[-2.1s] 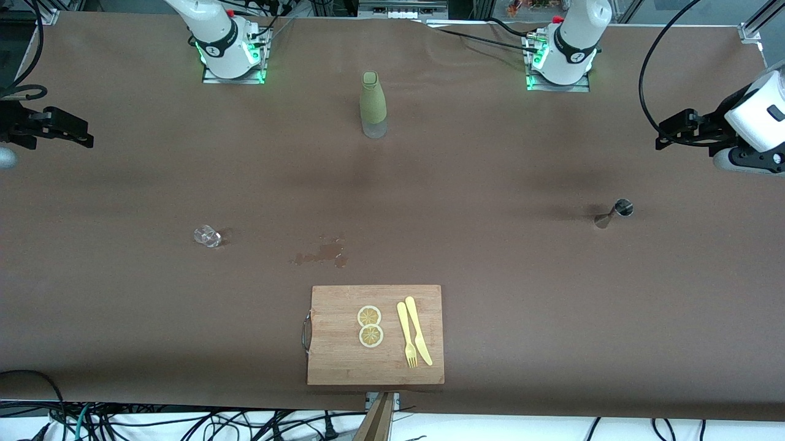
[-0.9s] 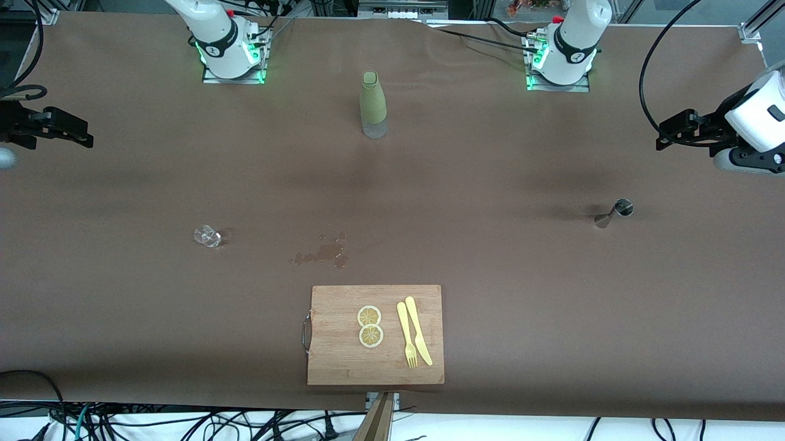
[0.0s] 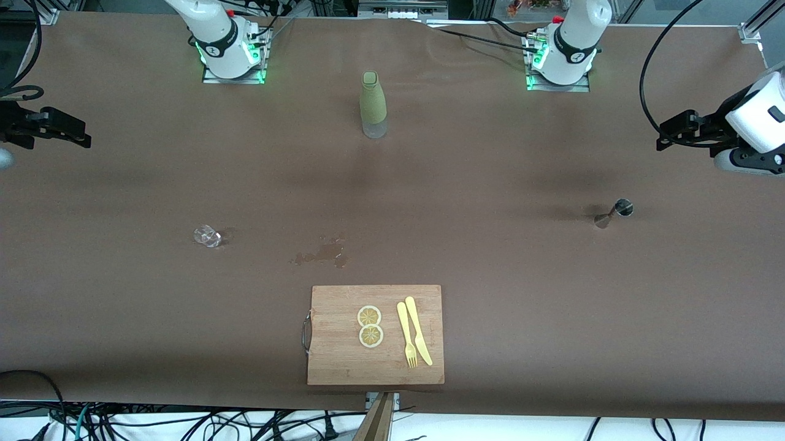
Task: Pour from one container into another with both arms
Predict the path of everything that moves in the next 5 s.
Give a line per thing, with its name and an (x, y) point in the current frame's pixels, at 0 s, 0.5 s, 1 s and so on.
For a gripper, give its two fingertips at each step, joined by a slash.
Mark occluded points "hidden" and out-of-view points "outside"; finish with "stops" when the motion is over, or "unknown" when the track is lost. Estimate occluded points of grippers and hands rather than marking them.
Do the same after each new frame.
robot's left gripper: (660, 145)/(709, 150) (659, 146)/(708, 152) (656, 150)/(705, 156) (659, 149)/(707, 154) (669, 146)/(718, 149) (685, 158)/(733, 165) (698, 173)/(743, 187) (727, 186)/(762, 209) (715, 199)/(737, 230) (682, 210)/(692, 243) (662, 210)/(667, 243)
robot's right gripper: (34, 144)/(86, 143) (33, 144)/(85, 143) (30, 134)/(83, 134) (30, 135)/(83, 135) (30, 135)/(83, 135) (30, 135)/(83, 135) (33, 141)/(85, 141) (43, 157)/(94, 156) (67, 177)/(114, 177) (76, 198)/(119, 188) (87, 238)/(120, 213)

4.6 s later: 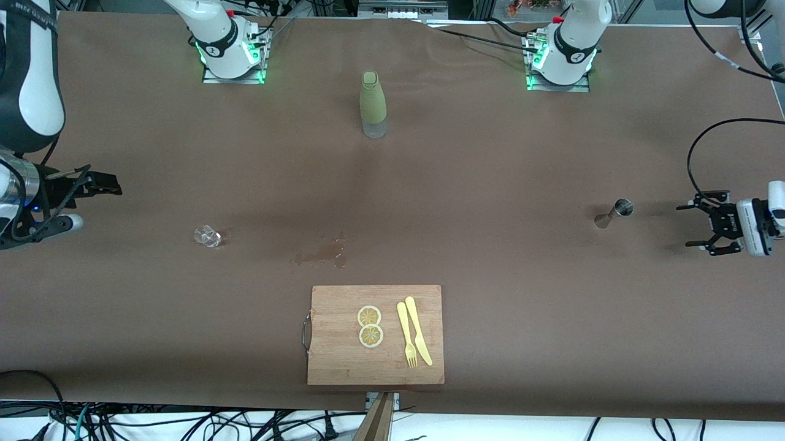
robot's left gripper: (678, 210)/(687, 243) (660, 210)/(664, 243) (641, 206)/(642, 237) (625, 204)/(626, 234) (615, 202)/(616, 231) (610, 204)/(611, 229) (606, 204)/(605, 227) (605, 207)/(604, 224) stops
robot's right gripper: (75, 204)/(117, 191) (92, 241)/(124, 216) (130, 249)/(150, 220) (155, 256)/(169, 225) (183, 259)/(195, 228) (196, 255)/(207, 224) (205, 255)/(216, 224) (210, 254)/(222, 224) (213, 254)/(224, 226) (222, 249)/(227, 235) (227, 249)/(230, 242)

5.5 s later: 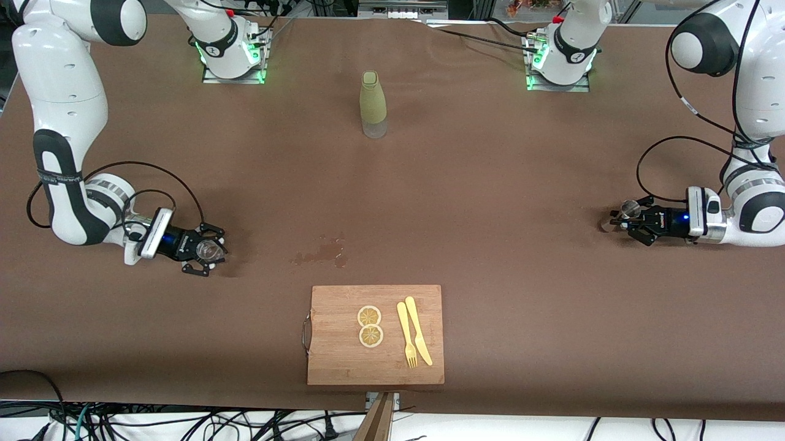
small clear glass: (210, 251) (218, 271) (244, 282) (261, 282) (276, 280) (285, 277) (292, 275) (298, 271) (303, 268) (308, 265) (312, 262)
metal jigger: (621, 216) (582, 231) (505, 244) (445, 248) (391, 250) (363, 255) (341, 260) (334, 256) (332, 256) stops
robot's left gripper: (610, 215)/(610, 222) (571, 229)/(570, 236) (502, 245)/(501, 252) (421, 249)/(421, 257) (384, 248)/(385, 256) (359, 252)/(361, 259) (342, 257)/(346, 264) (335, 251)/(338, 258) (336, 252)/(340, 259) (336, 259)/(339, 266) (335, 259)/(338, 266)
robot's right gripper: (231, 262)/(234, 254) (240, 280)/(242, 272) (267, 290)/(269, 283) (285, 288)/(286, 281) (295, 284)/(297, 276) (301, 282)/(302, 274) (305, 280)/(307, 272) (312, 274)/(314, 267) (311, 274)/(313, 266) (317, 268)/(319, 261) (316, 267)/(317, 260)

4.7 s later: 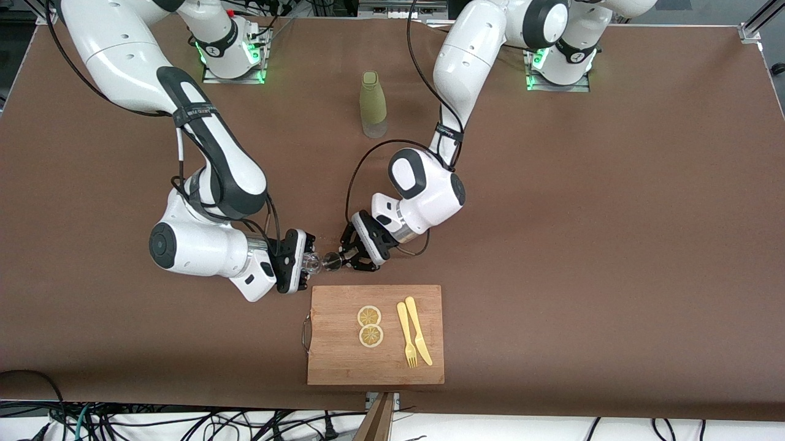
small clear glass: (310, 263) (312, 261) (316, 260) (319, 259) (321, 258) (311, 263) (283, 271) (256, 274) (234, 258) (215, 243) (209, 237)
metal jigger: (332, 262) (332, 262) (332, 262) (332, 262) (332, 262) (332, 263) (334, 267) (391, 273) (470, 257) (535, 235) (565, 222)
robot's left gripper: (335, 259)/(338, 265) (335, 259)/(339, 266) (335, 260)/(339, 267) (335, 260)/(339, 267) (335, 260)/(339, 267) (336, 261)/(340, 267) (337, 265)/(340, 273) (385, 271)/(386, 280) (456, 253)/(455, 261) (531, 230)/(529, 238) (559, 217)/(557, 224)
robot's right gripper: (318, 268)/(319, 260) (317, 266)/(318, 259) (318, 265)/(319, 258) (321, 264)/(322, 256) (322, 263)/(322, 256) (314, 267)/(315, 259) (293, 276)/(294, 268) (274, 279)/(274, 271) (255, 267)/(256, 259) (234, 248)/(235, 241) (228, 244)/(229, 236)

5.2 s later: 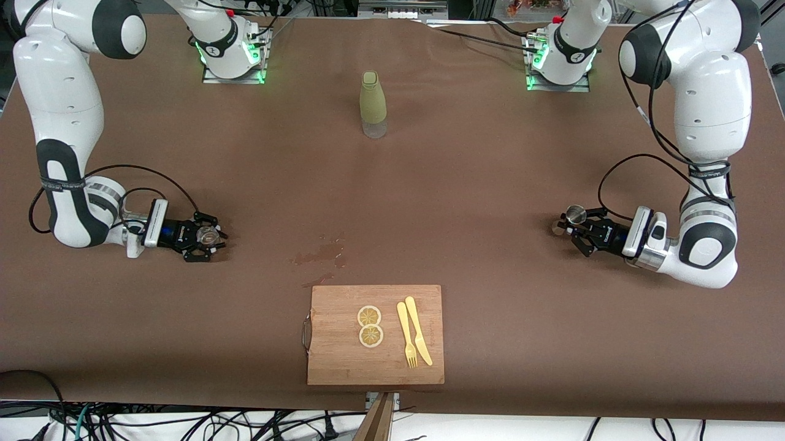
metal jigger: (569, 221) (574, 219) (580, 219) (582, 219) (587, 221) stops
robot's left gripper: (560, 217)/(557, 223) (568, 216)/(566, 222) (574, 217)/(571, 223) (575, 217)/(573, 223) (580, 217)/(578, 224) (584, 214)/(580, 228) (606, 213)/(598, 241) (662, 218)/(657, 250) (733, 190)/(741, 232) (742, 161)/(770, 201) (709, 158)/(751, 187)
robot's right gripper: (229, 245)/(230, 237) (225, 250)/(229, 233) (206, 256)/(214, 226) (181, 255)/(188, 224) (149, 262)/(154, 227) (118, 270)/(127, 233) (120, 258)/(136, 228) (121, 231)/(151, 212) (79, 180)/(122, 173) (43, 144)/(92, 139) outside/(53, 130)

